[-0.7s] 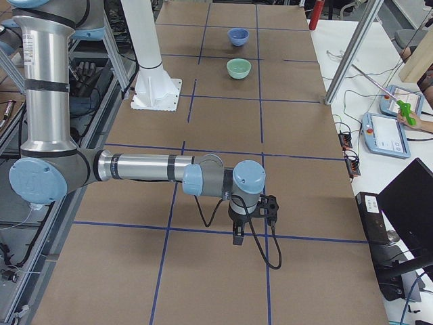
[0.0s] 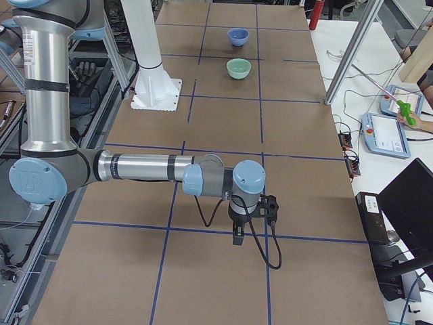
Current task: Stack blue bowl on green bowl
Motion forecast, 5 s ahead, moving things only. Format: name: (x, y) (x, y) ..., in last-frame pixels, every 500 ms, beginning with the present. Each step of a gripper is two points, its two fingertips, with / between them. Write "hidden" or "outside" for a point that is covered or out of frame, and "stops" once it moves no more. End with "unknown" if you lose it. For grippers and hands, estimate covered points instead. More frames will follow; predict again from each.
blue bowl: (238, 37) (238, 37) (238, 37) (238, 37) (238, 37) (238, 37) (237, 37) (236, 32) (235, 25) (237, 28) (240, 31)
right gripper: outside outside (244, 17)/(244, 14) (242, 24)/(242, 21) (240, 32)/(240, 28) (238, 35)/(238, 31) (237, 34)/(237, 31) (237, 28)/(237, 27) (236, 21)/(236, 20) (237, 24)/(237, 23) (238, 27)/(238, 26)

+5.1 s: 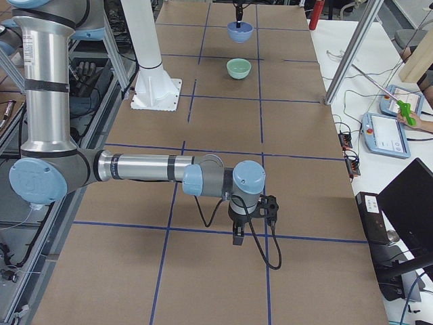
blue bowl: (240, 32) (241, 48) (241, 56) (241, 57) (240, 60) (239, 63) stops
right gripper: (238, 28)/(238, 26) (240, 44)/(240, 43) (240, 51)/(240, 50) (240, 52)/(240, 50) (240, 50)/(240, 48) (241, 49)/(241, 46) (245, 36)/(245, 33) (253, 13)/(253, 11) outside outside outside

